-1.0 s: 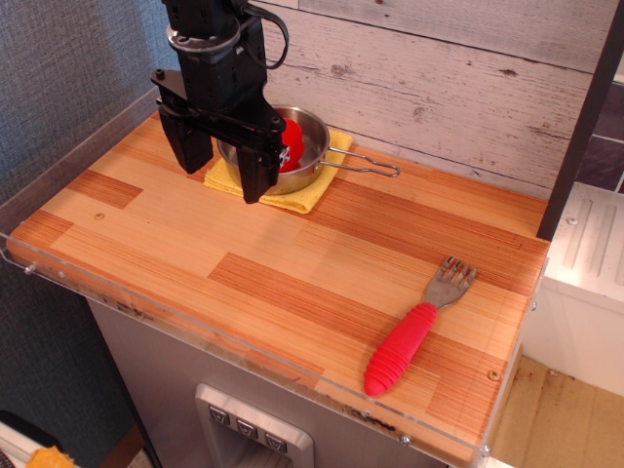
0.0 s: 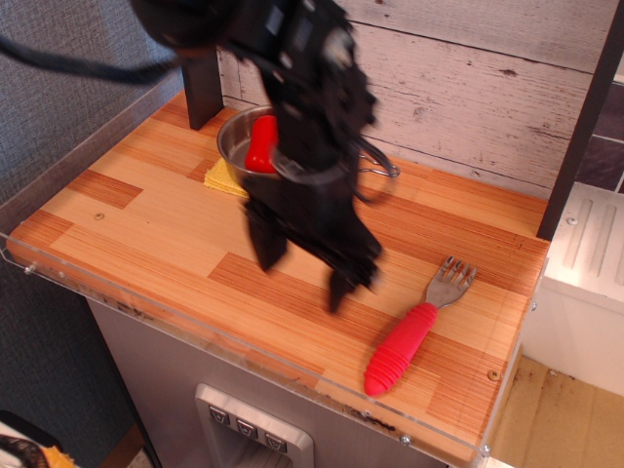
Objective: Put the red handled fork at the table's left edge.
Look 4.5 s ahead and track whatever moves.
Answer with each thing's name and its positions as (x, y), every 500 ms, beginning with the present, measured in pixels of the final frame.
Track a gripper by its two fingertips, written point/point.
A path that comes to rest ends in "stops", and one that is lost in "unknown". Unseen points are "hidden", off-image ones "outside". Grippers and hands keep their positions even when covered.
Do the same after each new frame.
red handled fork: (417, 325) (421, 326) (440, 333) (376, 272) (311, 211) (245, 181) (178, 172) (128, 168) (144, 183) (134, 186)
black gripper: (268, 268)/(334, 311) (353, 339)/(418, 391) (383, 353)/(439, 402) (326, 296)/(374, 332) (269, 239)/(310, 263) (206, 208)/(243, 225) (140, 194)/(174, 208) (90, 186)/(121, 198) (106, 203)/(133, 215) (85, 195)/(131, 215)

